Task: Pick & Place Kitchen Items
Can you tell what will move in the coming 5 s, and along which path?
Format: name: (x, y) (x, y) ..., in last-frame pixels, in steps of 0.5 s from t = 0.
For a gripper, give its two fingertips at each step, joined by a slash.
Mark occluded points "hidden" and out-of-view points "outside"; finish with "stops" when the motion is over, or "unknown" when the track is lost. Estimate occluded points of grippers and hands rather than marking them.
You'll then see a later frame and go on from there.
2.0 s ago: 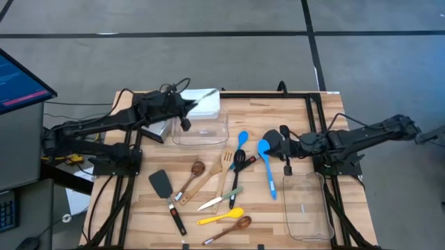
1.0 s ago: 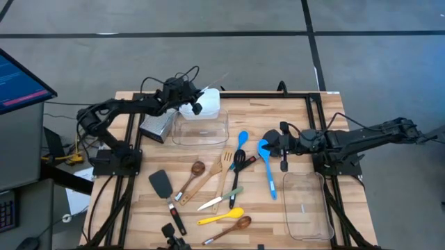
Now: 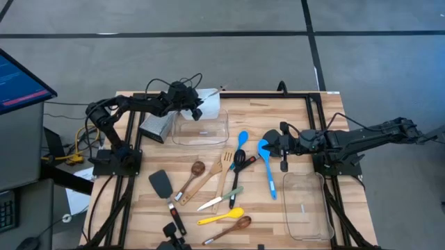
robot's left gripper: (203, 102)/(203, 102) (198, 104)/(198, 105) (198, 99)/(201, 102) (200, 86)/(202, 89) (209, 129)/(209, 129) (208, 155)/(208, 155) (209, 143)/(209, 143) stops

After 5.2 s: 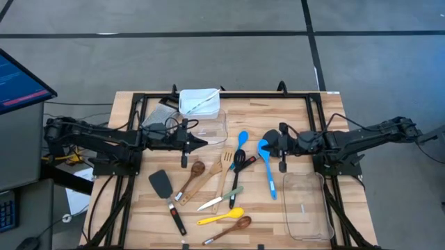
robot's right gripper: (261, 147)/(261, 147) (260, 139)/(260, 139) (267, 130)/(267, 130) (267, 126)/(267, 126) (265, 139)/(265, 139) (263, 152)/(263, 152) (266, 156)/(266, 156) (263, 160)/(268, 156) stops

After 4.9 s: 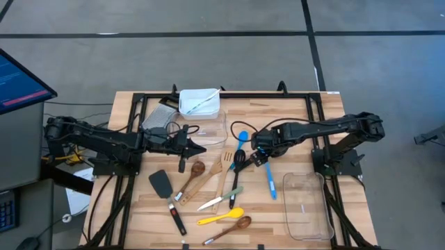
large blue spoon: (268, 167) (268, 167) (268, 167) (267, 167) (264, 166) (266, 156) (274, 142) (283, 138) (294, 155) (302, 171) (306, 185)
robot's right gripper: (260, 158)/(269, 152) (263, 166)/(270, 161) (264, 170)/(270, 165) (265, 168)/(267, 166) (262, 167)/(263, 166) (256, 153)/(257, 152) (264, 131)/(265, 130) (283, 138)/(284, 137) (290, 155)/(292, 154) (299, 170)/(301, 169) (303, 185)/(304, 184)

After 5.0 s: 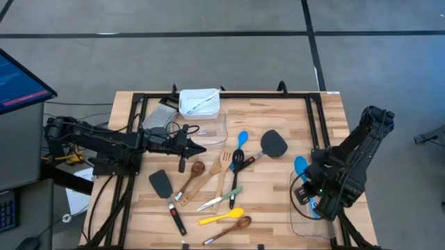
large blue spoon: (307, 186) (306, 191) (306, 195) (306, 200) stops
robot's right gripper: (303, 186)/(305, 185) (304, 195)/(305, 194) (302, 198)/(304, 196) (307, 202)/(310, 199) (304, 199)/(306, 197) (304, 199)/(306, 198) (287, 187)/(288, 186) (265, 158)/(265, 155) (253, 158)/(254, 154) (248, 158)/(250, 155) (249, 157)/(250, 154)

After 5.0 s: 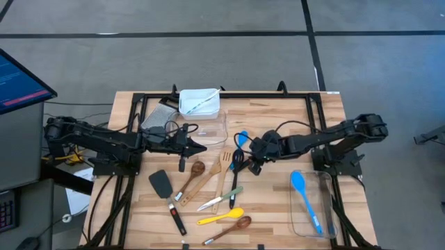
robot's left gripper: (207, 150)/(207, 150) (207, 149)/(207, 150) (207, 150)/(207, 150) (206, 160)/(206, 160) (204, 169)/(204, 169) (195, 168)/(195, 168) (182, 170)/(182, 171) stops
robot's right gripper: (249, 157)/(250, 154) (241, 160)/(242, 157) (234, 170)/(233, 166) (233, 172)/(233, 169) (230, 170)/(230, 169) (221, 176)/(221, 176) (218, 178)/(218, 178) (221, 186)/(221, 186) (223, 188)/(223, 188) (224, 194)/(223, 187) (223, 198)/(221, 190)

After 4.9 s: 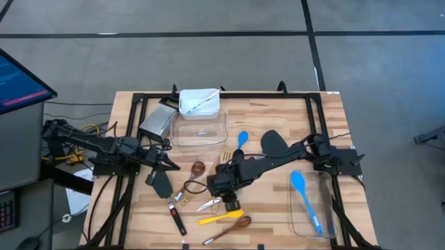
knife with green handle: (220, 199) (220, 198) (220, 197) (219, 195) (218, 192) (218, 174) (229, 151) (236, 141) (242, 132) (248, 124) (243, 124)
robot's left gripper: (180, 170)/(180, 170) (180, 170)/(180, 170) (180, 170)/(180, 170) (180, 170)/(180, 170) (180, 170)/(180, 170) (180, 170)/(180, 170) (180, 170)/(180, 170) (180, 169)/(180, 169) (182, 160)/(182, 160) (188, 154)/(188, 154) (194, 132)/(194, 133)
robot's right gripper: (223, 197)/(221, 189) (226, 200)/(224, 193) (226, 198)/(225, 194) (226, 197)/(226, 195) (225, 194)/(225, 192) (228, 176)/(228, 173) (240, 149)/(240, 146) (251, 150)/(252, 147) (251, 149)/(252, 146) (247, 126)/(249, 124) (240, 125)/(241, 122)

